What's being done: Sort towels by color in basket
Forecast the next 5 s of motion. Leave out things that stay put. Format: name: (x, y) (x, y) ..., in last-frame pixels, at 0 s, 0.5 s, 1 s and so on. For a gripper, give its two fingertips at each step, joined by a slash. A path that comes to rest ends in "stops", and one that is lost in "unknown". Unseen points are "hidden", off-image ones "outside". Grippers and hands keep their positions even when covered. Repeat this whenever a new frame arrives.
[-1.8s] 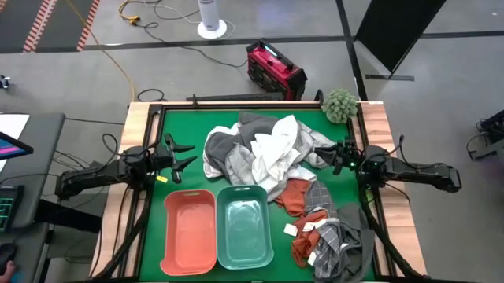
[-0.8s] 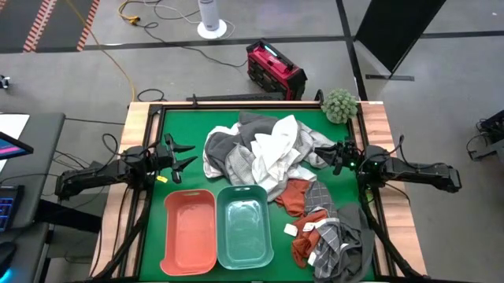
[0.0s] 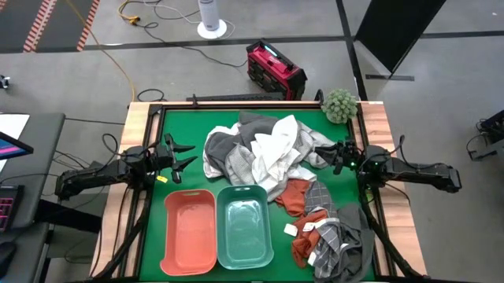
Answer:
white towel: (275, 151) (275, 151) (275, 151) (275, 151) (275, 151) (275, 151) (275, 151) (275, 149) (257, 160) (259, 228) (247, 224)
robot's left gripper: (196, 149)/(197, 158) (196, 149)/(197, 158) (196, 150)/(197, 157) (193, 145)/(195, 152) (194, 138)/(197, 145) (194, 143)/(197, 151) (194, 144)/(196, 151) (194, 141)/(196, 148) (193, 133)/(196, 141) (188, 125)/(191, 134) (185, 122)/(188, 130)
robot's right gripper: (315, 150)/(315, 148) (315, 149)/(316, 147) (315, 149)/(316, 147) (321, 149)/(321, 144) (301, 155)/(302, 150) (276, 161)/(277, 149) (270, 161)/(270, 148) (268, 155)/(268, 154) (266, 161)/(265, 160) (265, 217)/(264, 215) (245, 211)/(244, 209)

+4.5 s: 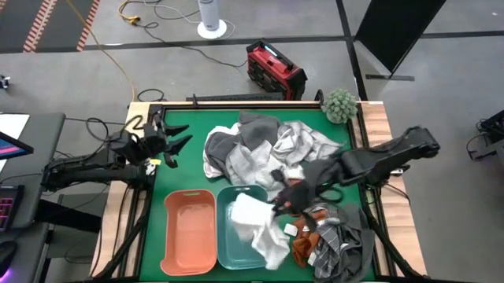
white towel: (259, 228) (247, 224) (243, 226) stops
gray checked towel: (324, 230) (324, 230) (324, 230) (324, 230) (324, 230) (324, 230) (318, 222) (298, 206) (281, 193) (271, 186) (269, 185)
rust orange towel: (307, 237) (307, 237) (307, 237) (307, 237) (307, 237) (307, 238) (302, 237) (292, 237) (286, 237) (283, 235) (283, 234)
robot's left gripper: (188, 125)/(191, 134) (185, 122)/(188, 130) (185, 121)/(188, 130) (187, 123)/(190, 132) (186, 122)/(189, 131) (184, 121)/(188, 130) (184, 121)/(188, 129) (188, 124)/(190, 133) (203, 133)/(204, 143) (225, 136)/(225, 150) (250, 135)/(251, 149)
robot's right gripper: (265, 217)/(264, 215) (245, 211)/(244, 209) (249, 221)/(244, 210) (286, 218)/(284, 203) (327, 232)/(331, 219) (333, 232)/(335, 224) (313, 206)/(313, 206) (279, 156)/(279, 155) (265, 112)/(265, 112) (235, 120)/(235, 119) (229, 125)/(229, 125)

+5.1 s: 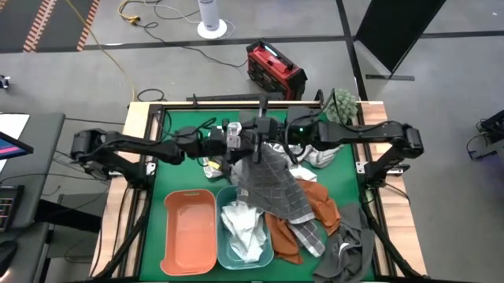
gray checked towel: (269, 185) (265, 184) (245, 173) (224, 162) (230, 165) (238, 164) (239, 154) (238, 148) (237, 148) (238, 151) (221, 152)
robot's left gripper: (253, 138)/(253, 150) (239, 154)/(239, 154) (202, 135)/(202, 135) (191, 117)/(191, 117) (198, 113)/(199, 114) (218, 128)/(218, 130) (206, 127)/(209, 142) (205, 123)/(208, 145) (220, 129)/(222, 150) (225, 136)/(227, 144) (210, 136)/(210, 137)
robot's right gripper: (229, 129)/(230, 127) (244, 147)/(245, 136) (249, 181)/(249, 165) (239, 186)/(239, 178) (238, 186)/(238, 186) (244, 157)/(244, 156) (253, 128)/(253, 127) (236, 126)/(236, 125) (222, 129)/(222, 128) (216, 134)/(216, 132) (230, 148)/(229, 131)

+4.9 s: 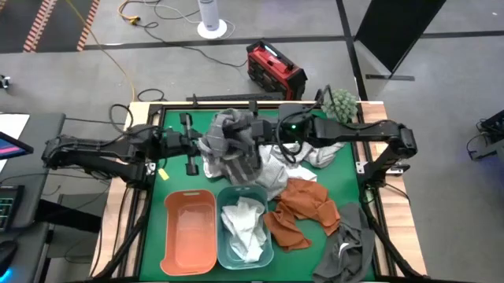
gray checked towel: (230, 146) (186, 175) (159, 201) (173, 214) (195, 218) (208, 223) (197, 229) stops
robot's left gripper: (216, 137)/(216, 138) (177, 150)/(177, 151) (141, 188)/(139, 189) (181, 208)/(180, 209) (206, 209)/(206, 209) (208, 219)/(208, 220) (194, 222)/(193, 223) (195, 215)/(194, 216) (192, 219)/(192, 220) (197, 220)/(194, 226) (186, 219)/(179, 232)
robot's right gripper: (224, 145)/(224, 131) (254, 146)/(254, 129) (261, 133)/(265, 117) (265, 128)/(270, 113) (270, 146)/(275, 131) (265, 154)/(270, 139) (262, 177)/(266, 161) (256, 196)/(262, 180) (255, 193)/(261, 178) stops

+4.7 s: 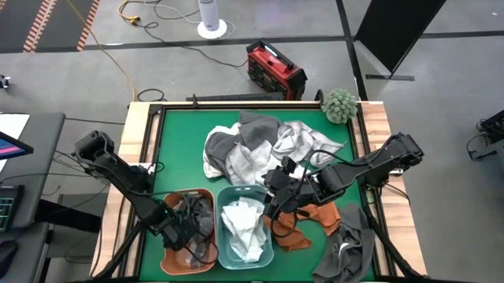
rust orange towel: (285, 229) (285, 229) (285, 229) (284, 226) (271, 210) (245, 189) (231, 183) (221, 189) (201, 209) (195, 221) (193, 221)
robot's left gripper: (195, 216)/(191, 226) (181, 215)/(174, 229) (187, 195)/(183, 209) (184, 186)/(180, 201) (203, 196)/(199, 212) (223, 181)/(224, 198) (234, 171)/(234, 188) (233, 183)/(233, 184) (192, 209)/(192, 210) (194, 227)/(194, 228) (199, 208)/(199, 209)
robot's right gripper: (255, 193)/(261, 178) (260, 193)/(266, 178) (278, 223)/(282, 208) (285, 218)/(286, 214) (274, 200)/(274, 199) (240, 182)/(240, 182) (226, 185)/(226, 185) (227, 197)/(228, 183) (247, 199)/(249, 183) stops

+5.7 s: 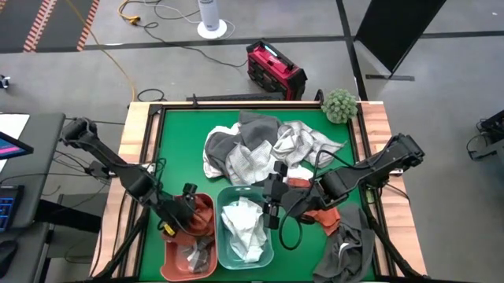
rust orange towel: (311, 204) (311, 204) (311, 204) (311, 204) (311, 204) (311, 204) (311, 205) (311, 206) (303, 203) (283, 196) (263, 189)
robot's left gripper: (202, 212)/(197, 224) (201, 204)/(194, 219) (200, 223)/(191, 237) (199, 225)/(192, 239) (202, 219)/(195, 232) (195, 211)/(187, 227) (196, 202)/(189, 218) (191, 191)/(185, 207) (186, 184)/(180, 200) (195, 191)/(189, 208) (202, 179)/(200, 197)
robot's right gripper: (248, 200)/(251, 185) (249, 201)/(252, 186) (250, 201)/(253, 187) (251, 202)/(254, 188) (251, 202)/(254, 188) (258, 201)/(262, 187) (298, 199)/(303, 189) (293, 201)/(297, 191) (292, 197)/(292, 196) (267, 179)/(267, 178) (251, 167)/(251, 166)

